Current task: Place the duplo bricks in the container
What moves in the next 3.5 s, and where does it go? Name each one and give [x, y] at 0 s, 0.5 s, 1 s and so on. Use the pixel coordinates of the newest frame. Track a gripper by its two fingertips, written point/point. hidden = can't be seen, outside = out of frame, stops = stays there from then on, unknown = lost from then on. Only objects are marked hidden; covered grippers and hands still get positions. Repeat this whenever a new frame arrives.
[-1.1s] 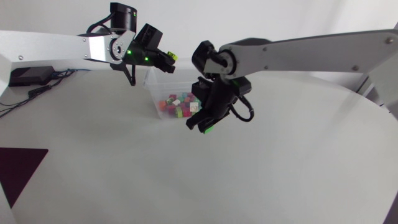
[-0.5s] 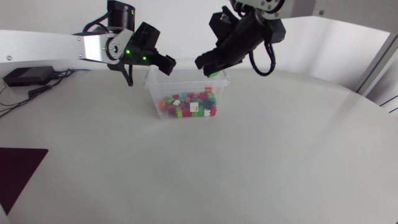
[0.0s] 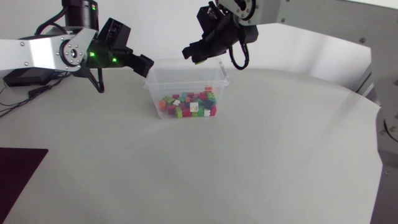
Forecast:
green duplo brick: [200, 60] hidden [174, 93] stops
robot's left gripper: [134, 54]/[156, 66] [124, 54]/[148, 67] [102, 50]/[129, 64] [82, 56]/[113, 70] [59, 65]/[95, 80] [20, 73]/[65, 87] [18, 96]/[62, 104] [40, 126]/[78, 130]
robot's right gripper: [193, 63]/[201, 60] [189, 67]/[197, 65] [183, 68]/[201, 62] [216, 37]/[244, 27] [268, 46]/[305, 35] [313, 68]/[358, 58] [334, 100]/[382, 93] [318, 129]/[358, 127]

